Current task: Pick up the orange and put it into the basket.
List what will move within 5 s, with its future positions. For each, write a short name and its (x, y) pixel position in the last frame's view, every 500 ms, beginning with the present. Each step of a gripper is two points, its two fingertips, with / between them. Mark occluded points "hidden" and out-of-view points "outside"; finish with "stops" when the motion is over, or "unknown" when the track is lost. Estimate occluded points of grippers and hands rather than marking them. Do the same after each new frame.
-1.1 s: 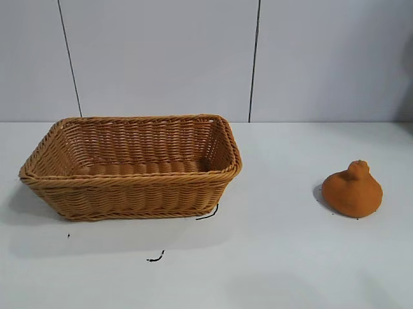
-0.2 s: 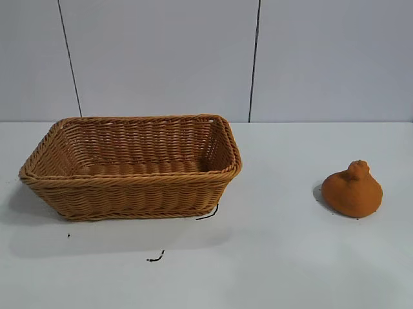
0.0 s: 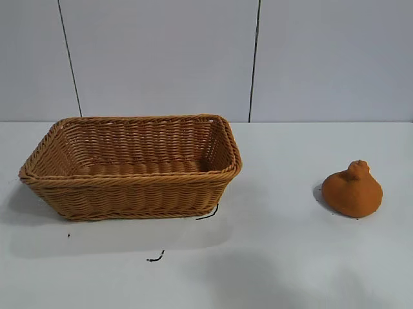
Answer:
orange with knobby top: (352, 191) (352, 191) (352, 191) (357, 141) (363, 92) (275, 90) (188, 87) (159, 153) (165, 168) stops
black robot gripper: outside (394, 91)/(412, 90) (342, 176)/(401, 178) (352, 136)/(393, 132) (363, 96)/(386, 86) (276, 94)/(298, 85) (189, 93)/(211, 83) (159, 159)/(178, 149) (138, 130)/(191, 122) (212, 72)/(264, 64) (326, 74)/(380, 72)

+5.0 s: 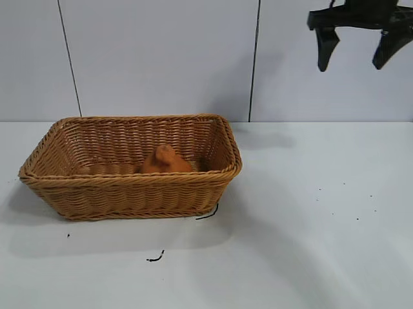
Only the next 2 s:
black robot gripper: (323, 71)/(378, 69) (359, 107)/(412, 107) outside outside outside

